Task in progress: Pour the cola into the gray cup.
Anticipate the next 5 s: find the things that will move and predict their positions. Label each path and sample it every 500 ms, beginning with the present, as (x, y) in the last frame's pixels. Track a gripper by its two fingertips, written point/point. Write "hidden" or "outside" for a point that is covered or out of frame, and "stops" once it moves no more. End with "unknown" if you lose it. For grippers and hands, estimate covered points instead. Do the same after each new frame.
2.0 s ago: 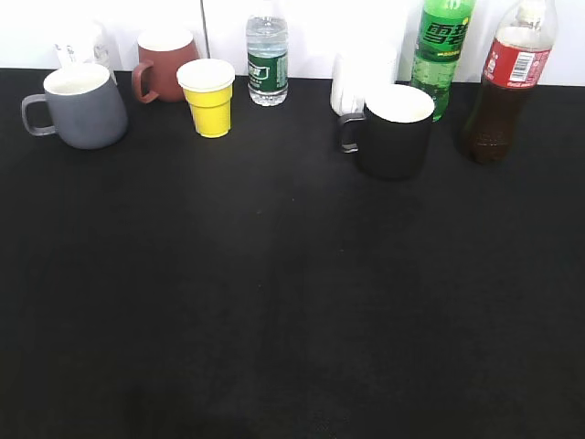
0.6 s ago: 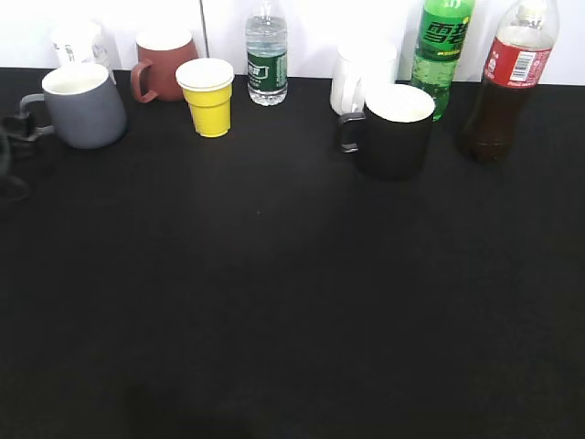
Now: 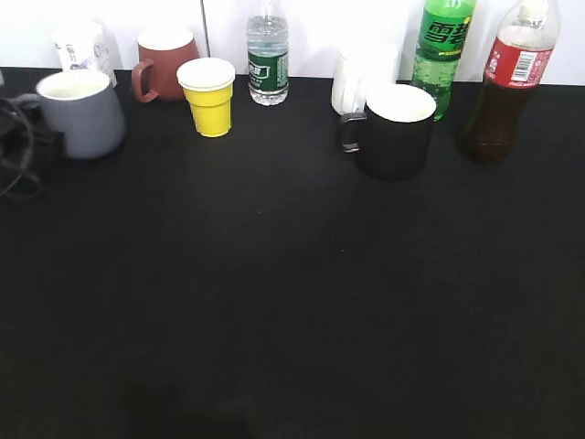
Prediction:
gray mug: (79, 113) (146, 176) (150, 174) (153, 171) (157, 172) (165, 183) (173, 197) (178, 218) (178, 220) (178, 222) (175, 202)
cola bottle with red label: (509, 79) (509, 79) (509, 79) (509, 79) (483, 78) (374, 76) (299, 80) (297, 96) (297, 98) (299, 92) (294, 68)
robot's left gripper: (42, 105)/(47, 106) (112, 148)/(117, 151) (117, 147)/(122, 150) (117, 141)/(122, 144) (117, 140)/(122, 143) (136, 147)/(141, 151) (144, 159)/(149, 163) (147, 174)/(151, 177) (146, 175)/(151, 179) (147, 176)/(151, 180) (142, 157)/(147, 161)
robot's right gripper: outside outside (490, 107)/(546, 106) (471, 97)/(515, 97) (482, 78)/(515, 74) (319, 87)/(344, 56) (307, 95)/(315, 56) (315, 74)/(318, 36) (318, 71)/(319, 34) (320, 66)/(321, 30) (310, 68)/(321, 29)

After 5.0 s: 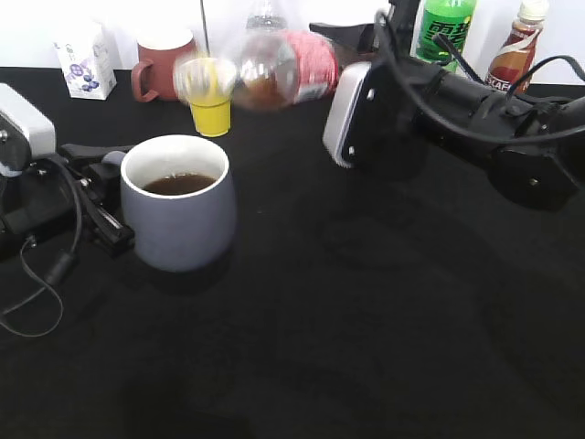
gray mug: (175, 202) (147, 167) (72, 107) (89, 106) stops
cola bottle with red label: (294, 68) (439, 48) (519, 60) (525, 62) (530, 72) (517, 76) stops
robot's left gripper: (142, 157)/(147, 161) (109, 136)/(115, 139) (30, 100)/(36, 101) (24, 109)/(48, 111) (27, 126)/(56, 132) (28, 121)/(57, 127) (17, 145)/(46, 151) outside outside outside outside
robot's right gripper: (310, 68)/(321, 29) (396, 80)/(430, 71) (461, 95)/(498, 93) (463, 94)/(501, 93) (482, 95)/(513, 95) (475, 106)/(521, 106) (519, 154)/(575, 148) outside outside stops

